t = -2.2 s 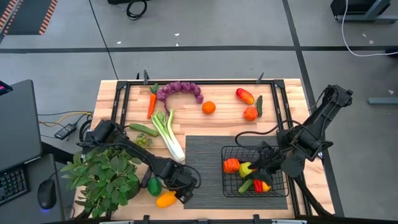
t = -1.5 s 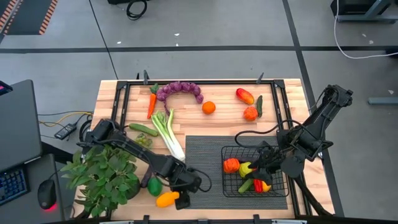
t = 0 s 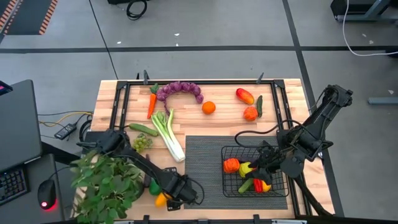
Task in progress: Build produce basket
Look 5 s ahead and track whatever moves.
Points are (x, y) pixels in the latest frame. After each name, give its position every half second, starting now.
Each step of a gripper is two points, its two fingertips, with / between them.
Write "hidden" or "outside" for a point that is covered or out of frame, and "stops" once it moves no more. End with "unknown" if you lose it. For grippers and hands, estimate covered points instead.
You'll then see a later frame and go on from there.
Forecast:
yellow mango: (163, 197) (163, 193) (163, 189) (164, 187) stops
green avocado: (155, 186) (156, 182) (157, 177) (157, 174) stops
robot's left gripper: (172, 183)/(173, 200) (172, 183)/(173, 195) (181, 176)/(182, 179) (201, 160)/(201, 160) (197, 140)/(197, 140) (176, 164)/(178, 175) (159, 177)/(161, 193) (162, 178)/(163, 195) (161, 179)/(162, 196) (163, 181)/(162, 197) (164, 180)/(163, 192)
robot's right gripper: (246, 175)/(248, 167) (246, 176)/(249, 167) (246, 176)/(249, 168) (246, 176)/(249, 168) (239, 166)/(242, 158) (240, 167)/(242, 158) (240, 168)/(242, 159) stops

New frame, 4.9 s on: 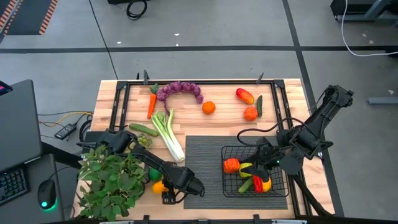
yellow mango: (163, 186) (171, 184) (181, 179) (202, 168) (221, 153) (239, 144) (245, 142) (244, 151) (244, 157) (245, 166) (242, 174)
robot's left gripper: (164, 179)/(164, 193) (166, 178)/(166, 188) (182, 173)/(183, 183) (203, 159)/(206, 169) (218, 146)/(223, 153) (235, 140)/(242, 146) (243, 135)/(250, 140) (239, 147)/(248, 149) (238, 152)/(247, 157) (238, 152)/(248, 161) (237, 154)/(250, 165)
robot's right gripper: (241, 170)/(244, 161) (241, 170)/(243, 161) (241, 170)/(243, 161) (241, 169)/(244, 160) (247, 167)/(252, 159) (250, 160)/(256, 154) (251, 152)/(257, 147) (252, 159)/(257, 152) stops

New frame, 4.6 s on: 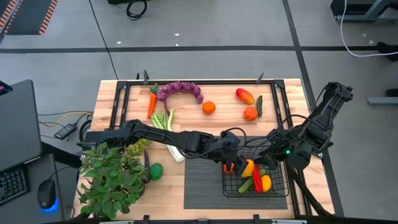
yellow mango: (245, 167) (241, 176) (239, 180) stops
robot's left gripper: (237, 153)/(248, 163) (237, 155)/(250, 166) (237, 154)/(250, 164) (238, 130)/(250, 138) (230, 102)/(241, 107) (210, 93)/(220, 98) (205, 94)/(214, 102) (206, 97)/(216, 106) (206, 103)/(217, 111) (206, 106)/(218, 114) (205, 106)/(216, 115)
robot's right gripper: (254, 161)/(259, 155) (254, 160)/(259, 153) (253, 150)/(260, 145) (252, 129)/(261, 126) (252, 112)/(263, 110) (249, 106)/(260, 105) (246, 109)/(257, 106) (245, 114)/(258, 110) (242, 119)/(255, 115) (242, 119)/(251, 115) (244, 125)/(253, 123)

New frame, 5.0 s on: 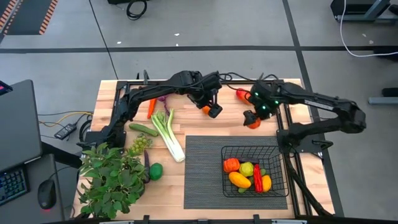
small orange pumpkin: (253, 121) (262, 142) (268, 159) stops
robot's left gripper: (205, 106)/(216, 115) (212, 104)/(221, 114) (207, 107)/(214, 119) (211, 107)/(218, 118) (211, 106)/(218, 117) (214, 106)/(223, 116) (212, 106)/(221, 116) (206, 102)/(215, 113) (202, 102)/(211, 113) (199, 101)/(209, 112) (198, 102)/(207, 113)
robot's right gripper: (244, 125)/(253, 123) (253, 145)/(265, 145) (258, 162)/(272, 162) (261, 162)/(277, 160) (255, 147)/(270, 148) (242, 119)/(256, 119) (247, 112)/(259, 109) (256, 115)/(267, 108) (257, 115)/(268, 109) (256, 115)/(266, 110) (259, 115)/(265, 111)

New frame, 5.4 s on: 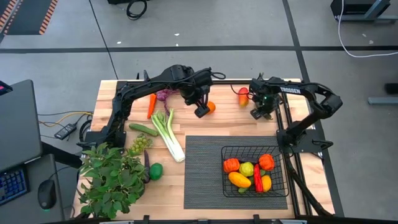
dark green cucumber: (264, 109) (262, 109) (252, 122) (252, 143) (252, 161) (256, 164) stops
robot's left gripper: (194, 102)/(203, 114) (194, 99)/(203, 111) (194, 92)/(202, 105) (196, 90)/(204, 103) (196, 90)/(204, 103) (197, 91)/(205, 103) (196, 95)/(203, 109) (192, 97)/(199, 111) (188, 99)/(192, 113) (191, 96)/(196, 110) (178, 90)/(187, 102)
robot's right gripper: (265, 117)/(267, 115) (262, 116)/(265, 115) (254, 130)/(256, 129) (265, 158)/(267, 156) (262, 163)/(268, 156) (250, 136)/(260, 131) (242, 109)/(253, 106) (237, 104)/(249, 101) (239, 101)/(251, 97) (239, 103)/(251, 99) (239, 104)/(250, 100)

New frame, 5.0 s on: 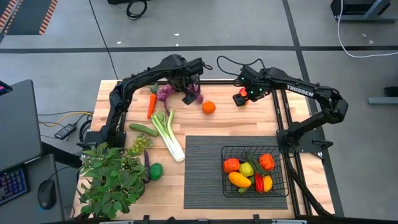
orange carrot: (152, 102) (152, 102) (152, 102) (153, 102) (154, 102) (154, 103) (156, 102) (176, 101) (204, 103) (213, 109) (214, 110)
robot's left gripper: (178, 90)/(187, 102) (168, 88)/(178, 99) (150, 96)/(164, 100) (143, 109)/(156, 113) (146, 105)/(157, 110) (149, 109)/(153, 111) (151, 107)/(153, 108) (170, 109)/(173, 111) (204, 116)/(206, 118) (212, 119)/(213, 121) (211, 118)/(212, 120)
robot's right gripper: (239, 104)/(250, 100) (237, 103)/(248, 99) (234, 102)/(245, 98) (231, 107)/(242, 103) (230, 112)/(240, 108) (229, 115)/(239, 111) (228, 117)/(239, 111) (232, 114)/(242, 110) (229, 110)/(237, 109) (209, 111)/(215, 110) (209, 111)/(212, 109)

